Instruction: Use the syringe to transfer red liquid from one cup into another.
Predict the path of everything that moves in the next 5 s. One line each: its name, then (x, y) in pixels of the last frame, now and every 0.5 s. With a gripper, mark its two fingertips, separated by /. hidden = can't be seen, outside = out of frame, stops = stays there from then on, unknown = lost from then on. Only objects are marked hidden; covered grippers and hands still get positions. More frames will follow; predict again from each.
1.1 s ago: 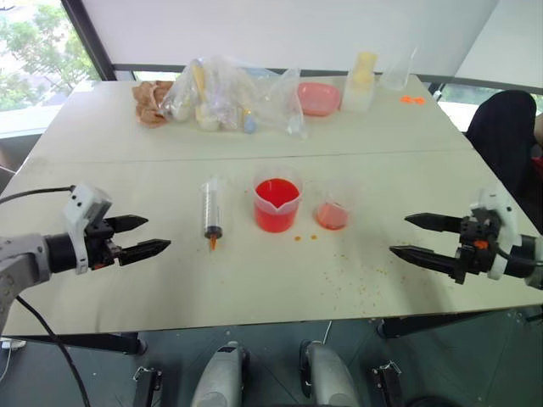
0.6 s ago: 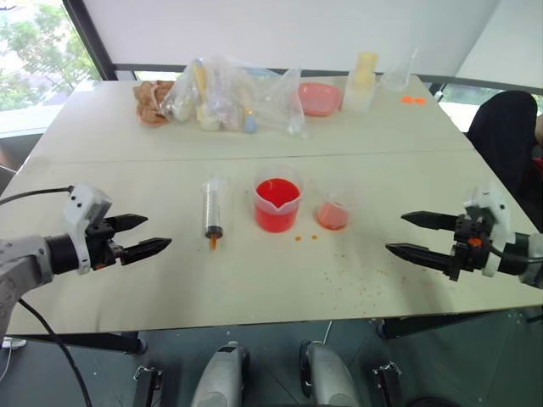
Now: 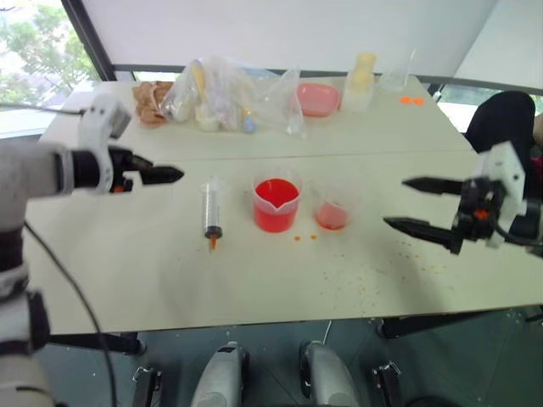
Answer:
clear syringe with orange tip: (212, 212) (212, 212) (212, 203) (228, 177) (295, 113) (297, 126) (294, 138) (289, 148) (289, 147) (287, 156) (289, 153)
left gripper: (184, 174)/(154, 165) (221, 200)/(200, 192) (226, 193)/(208, 185) (246, 166)/(230, 158) (316, 105)/(294, 90) (318, 123)/(296, 103) (314, 137)/(294, 115) (309, 148)/(290, 127) (310, 147)/(290, 127) (306, 156)/(287, 138) (306, 157)/(286, 139)
right gripper: (383, 219)/(401, 182) (326, 229)/(337, 168) (329, 231)/(342, 176) (349, 200)/(370, 153) (379, 96)/(425, 64) (335, 91)/(375, 47) (319, 108)/(353, 64) (320, 95)/(358, 49) (313, 104)/(344, 61) (305, 114)/(316, 87) (306, 112)/(307, 102)

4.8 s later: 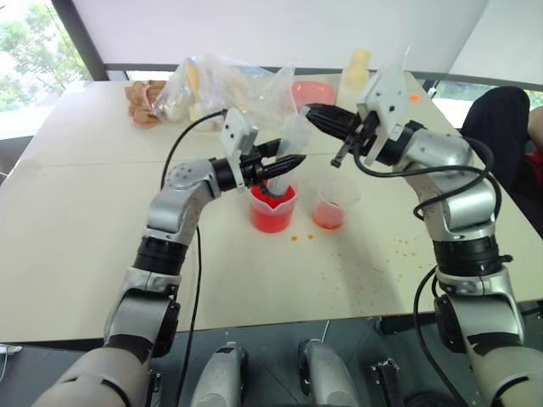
clear syringe with orange tip: (288, 154) (290, 150) (281, 128) (323, 110) (361, 116) (368, 135) (367, 139) (365, 145) (368, 130) (374, 104) (380, 78)
left gripper: (306, 156)/(287, 138) (305, 159)/(285, 141) (297, 133)/(277, 117) (343, 115)/(319, 97) (382, 123)/(357, 103) (388, 140)/(364, 121) (389, 147)/(365, 127) (387, 151)/(364, 130) (393, 130)/(368, 110) (402, 96)/(374, 78) (411, 61)/(380, 45)
right gripper: (305, 114)/(306, 104) (306, 109)/(307, 98) (359, 101)/(387, 76) (400, 82)/(447, 49) (406, 73)/(459, 36) (394, 83)/(443, 40) (390, 84)/(413, 62) (392, 93)/(398, 81) (396, 104)/(407, 92) (405, 117)/(428, 101) (414, 130)/(449, 111)

